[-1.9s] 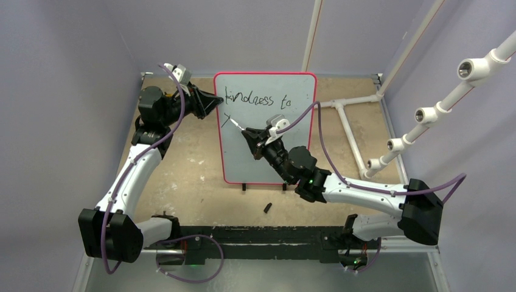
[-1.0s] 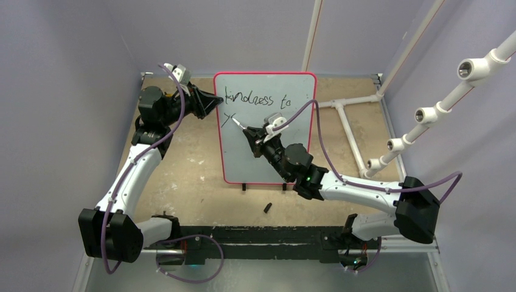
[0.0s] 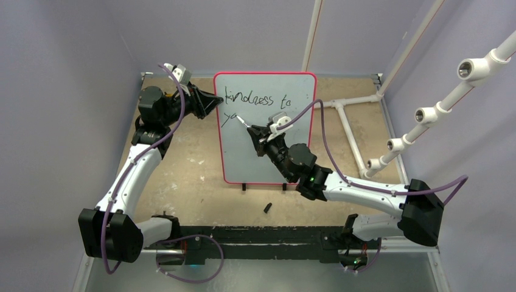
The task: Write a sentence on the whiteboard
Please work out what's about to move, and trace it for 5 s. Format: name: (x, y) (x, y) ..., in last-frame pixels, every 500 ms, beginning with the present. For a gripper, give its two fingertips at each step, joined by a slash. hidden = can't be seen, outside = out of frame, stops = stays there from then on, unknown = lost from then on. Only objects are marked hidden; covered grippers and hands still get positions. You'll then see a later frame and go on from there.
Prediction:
white marker pen: (245, 124) (246, 122) (247, 123) (248, 125) (250, 127) (252, 124) (252, 124) (251, 127) (255, 127) (254, 123) (256, 123)
robot's right gripper: (249, 126)/(251, 125) (250, 124)/(251, 123) (252, 124)/(253, 123) (252, 127)/(253, 127) (255, 128)/(256, 128) (256, 125)/(257, 125) (256, 125)/(257, 124) (255, 129)/(257, 128) (259, 127)/(260, 127) stops

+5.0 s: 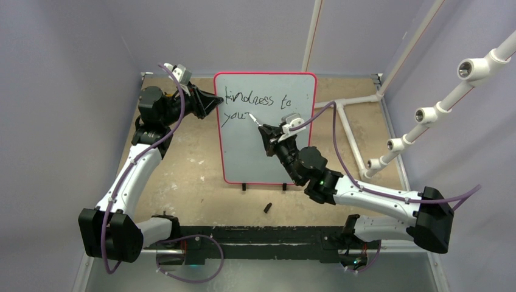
white marker pen: (256, 123) (253, 129) (253, 129) (256, 126) (261, 124) (266, 126) (271, 129) (270, 130) (270, 131) (267, 126) (263, 123)
robot's right gripper: (261, 125)/(262, 124) (259, 130)/(260, 130) (258, 130)/(259, 130) (263, 127)/(264, 126) (265, 126)/(266, 125) (271, 129)/(272, 128) (278, 132)/(279, 131) (281, 132)/(282, 131) (275, 135)/(276, 135) (271, 129)/(272, 128) (267, 126)/(268, 125)

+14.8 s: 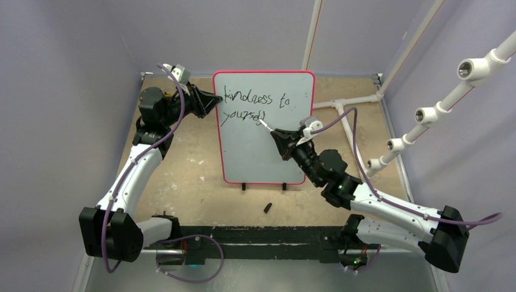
white marker pen: (268, 127) (271, 125) (273, 125) (274, 126) (278, 126) (283, 125) (287, 123) (286, 125) (283, 129) (280, 133) (279, 133)
robot's right gripper: (273, 130)/(274, 129) (276, 127)/(277, 127) (276, 129)/(278, 128) (279, 128)/(280, 128) (282, 128)/(283, 127) (293, 125)/(294, 125) (291, 126)/(292, 126) (289, 125)/(290, 124) (288, 126)/(289, 126) (284, 139)/(285, 139) (283, 133)/(284, 132)

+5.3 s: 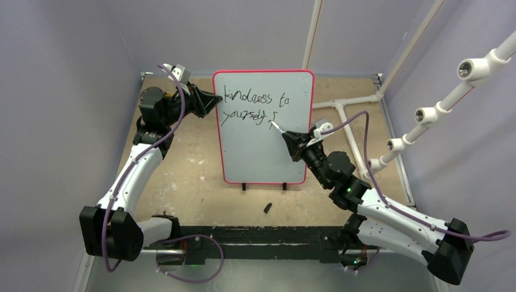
white marker pen: (280, 130) (286, 126) (287, 126) (289, 129) (288, 127) stops
robot's right gripper: (285, 131)/(286, 131) (292, 128)/(293, 128) (292, 128)/(293, 128) (293, 132)/(294, 132) (296, 129)/(297, 129) stops

